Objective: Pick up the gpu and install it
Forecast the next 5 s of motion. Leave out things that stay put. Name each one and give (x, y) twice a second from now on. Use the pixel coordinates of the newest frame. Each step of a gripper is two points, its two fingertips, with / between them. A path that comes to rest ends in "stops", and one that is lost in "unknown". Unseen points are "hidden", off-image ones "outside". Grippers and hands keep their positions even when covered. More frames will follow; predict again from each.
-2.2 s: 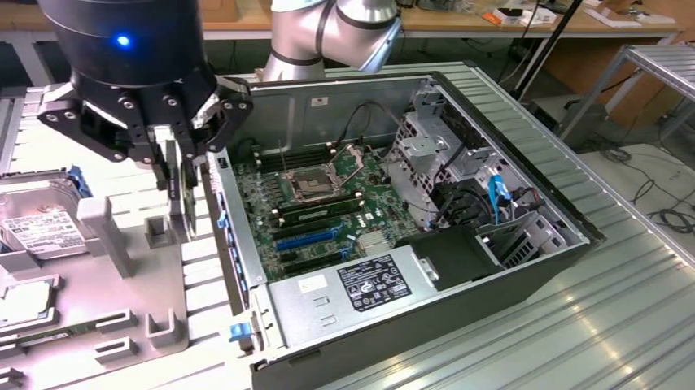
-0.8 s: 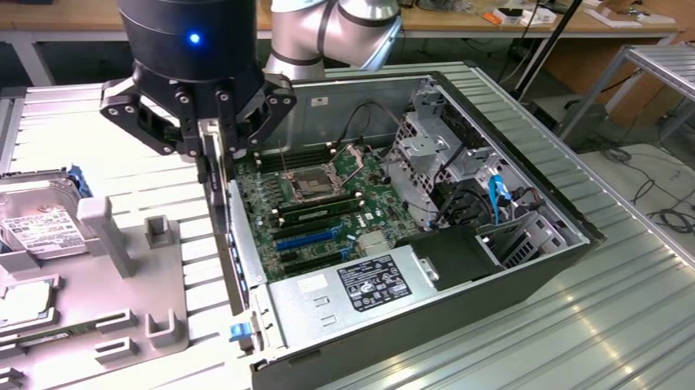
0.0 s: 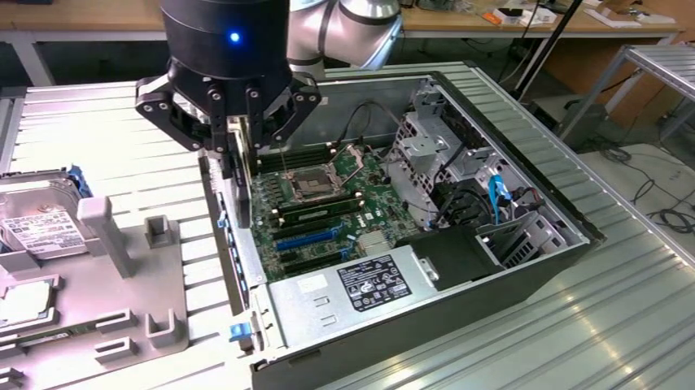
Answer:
graphics card: (241, 173) (250, 172) (259, 170) (264, 169) (269, 168) (280, 166) (297, 162) (315, 158) (336, 154) (350, 151) (354, 151)
gripper: (306, 174)/(289, 174) (315, 172)/(298, 173) (325, 171)/(308, 172) (330, 171)/(313, 172) (334, 171)/(317, 171) (341, 170)/(324, 171) (356, 168)/(340, 169) (375, 165)/(359, 166) (397, 163)/(382, 163) (417, 161)/(403, 161) (420, 161)/(406, 161)

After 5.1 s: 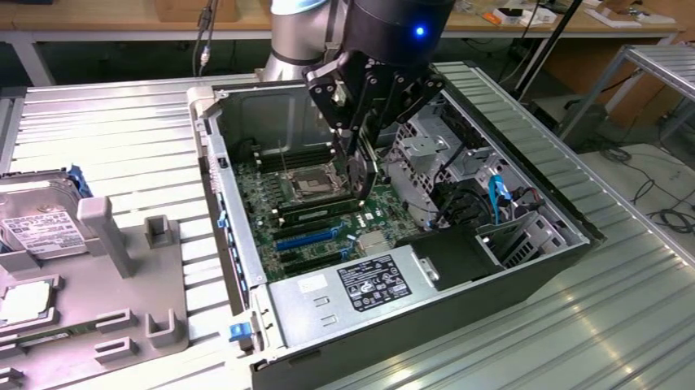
graphics card: (355, 151) (355, 151) (355, 151) (351, 151) (342, 152) (336, 153) (331, 154) (326, 154) (321, 155) (318, 158) (314, 164)
gripper: (420, 161)/(406, 161) (420, 161)/(406, 161) (420, 161)/(406, 161) (419, 161)/(405, 161) (417, 161)/(403, 163) (412, 162)/(400, 167) (409, 164)/(399, 170) (407, 165)/(398, 172) (404, 167)/(396, 175) (401, 169)/(396, 178) (399, 171)/(395, 181)

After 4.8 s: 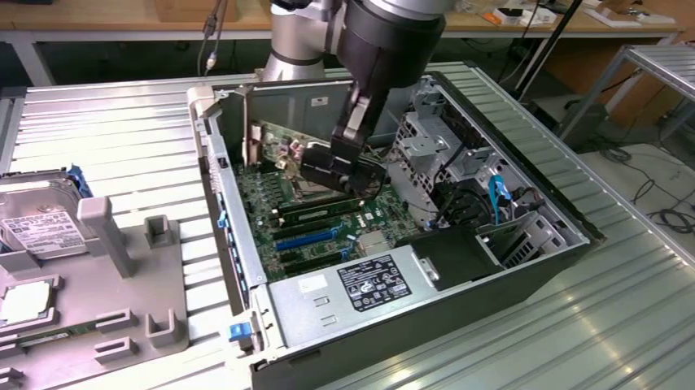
graphics card: (315, 161) (312, 168) (312, 172) (311, 173) (311, 176) (315, 177) (321, 177) (327, 177) (330, 176) (326, 172) (325, 173)
gripper: (400, 171)/(395, 180) (397, 173)/(395, 184) (394, 176)/(394, 187) (393, 178)/(394, 190) (391, 180)/(394, 192) (392, 178)/(396, 189) (413, 176)/(416, 187) (414, 176)/(419, 187) (413, 175)/(418, 186) (407, 169)/(412, 179) (405, 169)/(410, 180)

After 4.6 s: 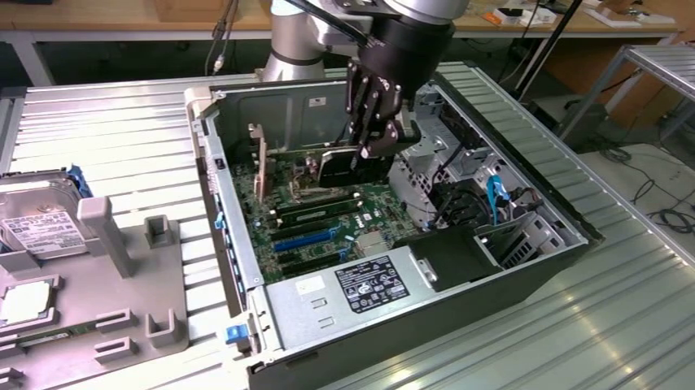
graphics card: (325, 171) (325, 173) (325, 175) (325, 178) (325, 180) (326, 182) (326, 184) (325, 186) (325, 188) stops
gripper: (406, 168)/(411, 179) (405, 170)/(410, 180) (404, 175)/(409, 185) (404, 177)/(408, 188) (404, 179)/(408, 189) (403, 180)/(408, 190) (403, 181)/(408, 191) (403, 181)/(408, 191) (402, 183)/(407, 194) (400, 188)/(405, 198) (400, 188)/(404, 199)

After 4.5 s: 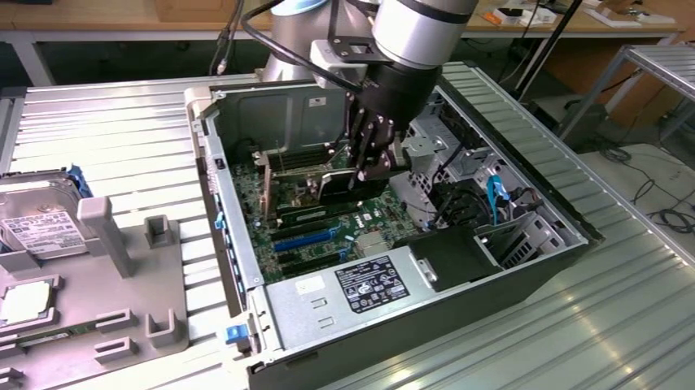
graphics card: (325, 190) (323, 192) (321, 194) (319, 196) (316, 200) (312, 208) (311, 211) (309, 214) (305, 217) stops
gripper: (400, 188)/(405, 198) (400, 188)/(404, 199) (400, 188)/(404, 198) (396, 189)/(400, 199) (390, 196)/(394, 206) (384, 205)/(388, 216) (386, 207)/(390, 217) (382, 211)/(386, 221) (376, 215)/(380, 225) (370, 218)/(374, 228) (369, 219)/(373, 229)

